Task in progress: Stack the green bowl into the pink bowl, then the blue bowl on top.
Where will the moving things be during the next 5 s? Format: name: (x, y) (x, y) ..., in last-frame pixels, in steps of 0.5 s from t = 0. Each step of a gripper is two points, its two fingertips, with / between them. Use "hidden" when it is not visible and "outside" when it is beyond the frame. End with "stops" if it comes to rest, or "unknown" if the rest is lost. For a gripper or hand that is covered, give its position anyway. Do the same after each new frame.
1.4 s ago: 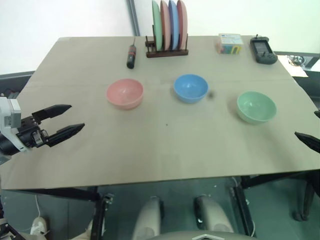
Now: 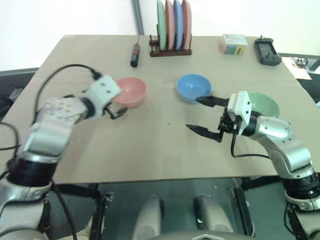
pink bowl: (128, 92) (129, 90) (152, 108) (186, 120) (188, 123) (188, 123) (188, 123) (188, 123) (188, 123) (182, 122) (182, 122)
green bowl: (259, 108) (259, 108) (259, 108) (259, 108) (257, 107) (257, 107) (255, 104) (243, 102) (187, 121) (183, 121) (182, 121)
blue bowl: (194, 89) (194, 89) (194, 89) (194, 89) (194, 89) (191, 88) (190, 88) stops
left gripper: (115, 91)/(128, 108) (131, 93)/(140, 108) (153, 117)/(157, 126) (183, 133)/(186, 139) (169, 105)/(171, 125) (139, 111)/(138, 133) (123, 119)/(120, 142) (120, 126)/(119, 147) (117, 130)/(119, 151) (114, 131)/(118, 152) (103, 137)/(110, 158)
right gripper: (195, 99)/(186, 125) (204, 101)/(191, 125) (225, 105)/(209, 128) (246, 113)/(226, 132) (263, 124)/(243, 145) (253, 109)/(238, 126) (246, 109)/(238, 118) (234, 109)/(228, 117) (183, 119)/(178, 142) (201, 75)/(198, 98) (192, 98)/(190, 104)

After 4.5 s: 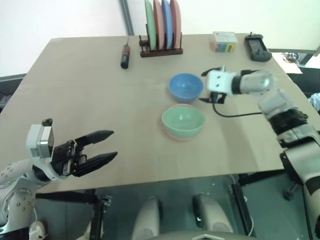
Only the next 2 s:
blue bowl: (186, 88) (189, 87) (198, 70) (193, 94) (188, 117)
left gripper: (114, 131)/(118, 152) (103, 137)/(110, 158) (102, 133)/(111, 151) (109, 129)/(118, 146) (118, 130)/(126, 147)
right gripper: (201, 75)/(198, 98) (192, 98)/(190, 104) (199, 86)/(197, 91) (203, 100)/(197, 114) (207, 94)/(202, 119)

